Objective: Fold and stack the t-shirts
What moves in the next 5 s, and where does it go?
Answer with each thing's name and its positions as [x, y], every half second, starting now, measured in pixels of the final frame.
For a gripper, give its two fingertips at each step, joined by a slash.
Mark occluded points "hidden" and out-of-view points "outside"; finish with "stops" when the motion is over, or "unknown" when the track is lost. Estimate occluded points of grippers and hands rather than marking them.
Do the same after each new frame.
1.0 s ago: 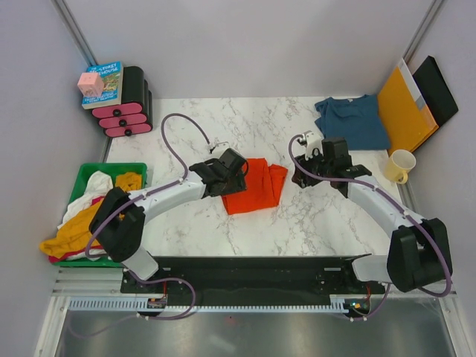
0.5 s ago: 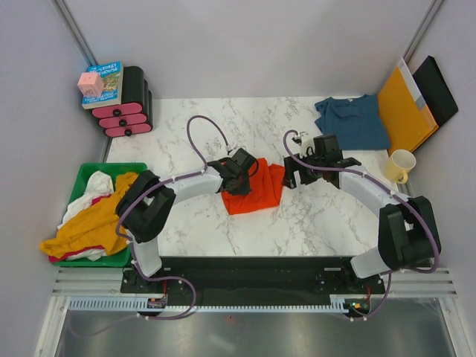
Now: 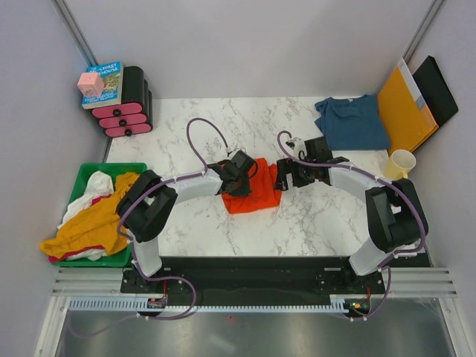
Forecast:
orange t-shirt: [251, 186] [251, 188] [250, 189] [249, 190] [250, 190] [261, 180] [280, 152] [300, 122] [315, 115] [327, 117] [340, 119]
robot's left gripper: [246, 194]/[247, 194] [245, 196]/[245, 196] [245, 197]/[245, 197] [244, 197]/[245, 197] [243, 197]/[248, 197] [231, 192]/[247, 189] [223, 205]/[239, 202] [224, 213]/[239, 210] [228, 220]/[243, 218] [231, 222]/[246, 220] [234, 225]/[249, 223]
robot's right gripper: [274, 188]/[292, 183] [266, 184]/[283, 180] [256, 187]/[271, 181] [265, 191]/[266, 190] [266, 192]/[267, 192] [273, 173]/[274, 172] [293, 132]/[294, 131] [307, 108]/[308, 108] [331, 105]/[333, 105] [351, 110]/[353, 110] [357, 118]/[358, 118]

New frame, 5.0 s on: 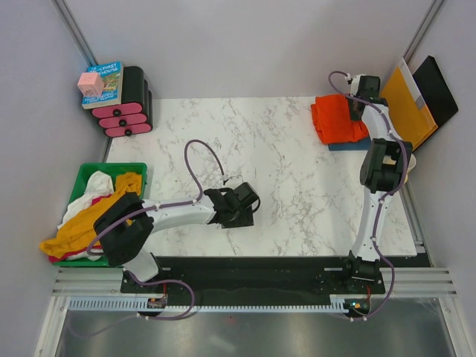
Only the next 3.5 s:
orange t-shirt: [340, 119] [347, 117] [350, 117] stops
robot's left gripper: [235, 224]/[250, 223] [239, 223]/[254, 222] [242, 225]/[257, 223] [248, 223]/[265, 222] [249, 227]/[266, 227] [253, 230]/[269, 231] [261, 230]/[277, 231] [261, 231]/[278, 232]
robot's right gripper: [357, 118]/[358, 118] [369, 116]/[371, 116] [371, 117]/[374, 116] [355, 110]/[378, 110] [358, 109]/[358, 109] [354, 125]/[354, 125] [346, 94]/[346, 94] [336, 116]/[338, 116]

